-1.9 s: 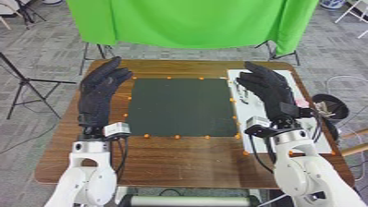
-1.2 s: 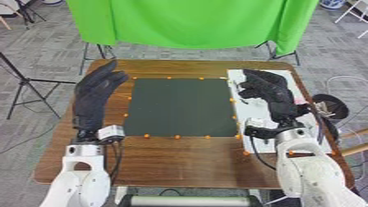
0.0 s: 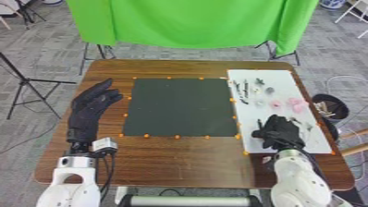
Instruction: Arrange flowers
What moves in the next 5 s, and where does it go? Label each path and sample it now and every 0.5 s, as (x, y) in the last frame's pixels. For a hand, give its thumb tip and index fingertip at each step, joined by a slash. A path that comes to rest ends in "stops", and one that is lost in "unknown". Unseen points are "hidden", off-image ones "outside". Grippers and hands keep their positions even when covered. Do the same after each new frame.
short green leafy sprig: (263, 132) (263, 132) (263, 131) (262, 130) (241, 121) (206, 110) (169, 107) (153, 115) (151, 125) stops
left robot hand: (118, 91)/(112, 80) (121, 92)/(114, 81) (120, 92)/(114, 81) (120, 92)/(114, 81) (110, 93)/(104, 83) (94, 95)/(89, 86) (83, 101)/(79, 93) (92, 106)/(88, 98) (104, 102)/(100, 93) (107, 103)/(102, 95) (107, 103)/(102, 95)
right robot hand: (252, 135)/(266, 126) (263, 137)/(266, 129) (261, 134)/(265, 127) (260, 132)/(264, 125) (240, 119)/(243, 112) (205, 107)/(208, 100) (167, 105)/(169, 97) (151, 112)/(154, 105) (149, 121)/(152, 114) (147, 123)/(151, 115) (143, 120)/(151, 113)

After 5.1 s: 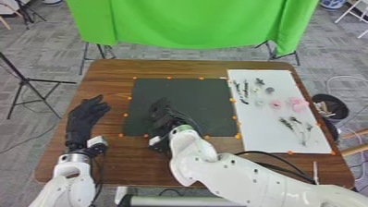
branched light green sprig: (297, 129) (297, 129) (297, 129) (297, 129) (297, 129) (297, 129) (297, 129) (297, 129) (297, 129) (296, 126) (267, 101)
left robot hand: (107, 103)/(102, 95) (106, 105)/(101, 97) (105, 106)/(101, 98) (105, 106)/(101, 98) (104, 107)/(99, 99) (95, 107)/(89, 100) (80, 108)/(73, 100) (77, 109)/(70, 102) (78, 110)/(71, 103) (80, 110)/(74, 103) (81, 110)/(75, 103)
right robot hand: (142, 119)/(151, 113) (123, 126)/(134, 118) (126, 129)/(136, 121) (135, 126)/(142, 118) (142, 110)/(147, 100) (186, 88)/(197, 75) (270, 90)/(286, 79) (285, 111)/(302, 103) (295, 129)/(306, 122) (301, 130)/(307, 125) (273, 107)/(279, 107)

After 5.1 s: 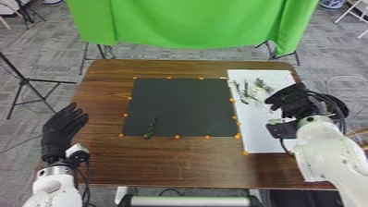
branched light green sprig: (260, 95) (211, 97) (185, 113) (178, 115) (171, 116) (170, 122) stops
right robot hand: (265, 102)/(271, 102) (214, 101)/(220, 104) (189, 117)/(194, 120) (181, 119)/(187, 122) (174, 121)/(180, 123) (173, 122)/(179, 124) (175, 113)/(183, 110) (198, 103)/(207, 95) (220, 93)/(230, 80) (224, 92)/(235, 79) (231, 96)/(240, 85)

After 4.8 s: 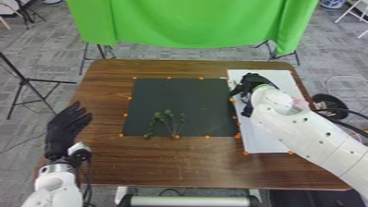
forked dark green sprig: (242, 92) (241, 92) (241, 93) (239, 93) (234, 92) (223, 99) (212, 106) (203, 119) stops
right robot hand: (229, 95)/(240, 83) (234, 97)/(239, 87) (237, 99)/(239, 91) (236, 99)/(237, 91) (231, 94)/(231, 87) (219, 99)/(221, 92) (207, 104)/(210, 98) (202, 121)/(204, 114) (202, 129)/(205, 121) stops

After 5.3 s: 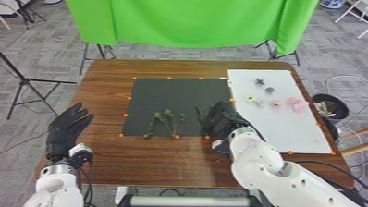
white flower: (259, 103) (259, 103) (259, 103) (259, 103) (259, 103) (259, 103) (259, 103) (259, 103) (259, 104) (256, 101) (235, 87)
left robot hand: (87, 110)/(81, 103) (87, 110)/(81, 103) (87, 110)/(81, 103) (87, 110)/(81, 103) (87, 110)/(81, 102) (87, 110)/(81, 102) (88, 109)/(81, 102) (88, 108)/(82, 101) (88, 108)/(82, 101) (87, 108)/(81, 101) (74, 106)/(67, 99)
right robot hand: (204, 128)/(207, 120) (206, 125)/(208, 115) (209, 119)/(210, 109) (208, 120)/(209, 110) (208, 120)/(208, 111) (221, 109)/(223, 97) (245, 95)/(250, 81) (250, 105)/(256, 94) (256, 110)/(258, 103) (258, 105)/(258, 99) (239, 91)/(239, 86)

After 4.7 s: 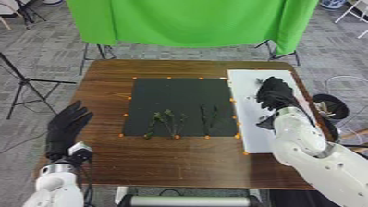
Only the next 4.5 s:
white flower: (255, 98) (221, 80) (170, 97) (124, 111) (127, 118) (132, 120) (139, 123) (141, 122) (145, 124) (146, 124)
left robot hand: (86, 108)/(80, 101) (66, 105)/(59, 98) (58, 106)/(51, 99) (61, 107)/(54, 100) (65, 103)/(58, 96) (68, 102)/(62, 95) (73, 102)/(67, 95) (72, 101)/(66, 95) (73, 103)/(67, 97) (74, 106)/(68, 100)
right robot hand: (258, 101)/(258, 96) (227, 84)/(226, 79) (175, 98)/(174, 92) (129, 111)/(126, 105) (131, 118)/(127, 112) (135, 119)/(130, 113) (139, 120)/(132, 112) (142, 116)/(135, 107) (148, 102)/(143, 92) (197, 79)/(199, 66)

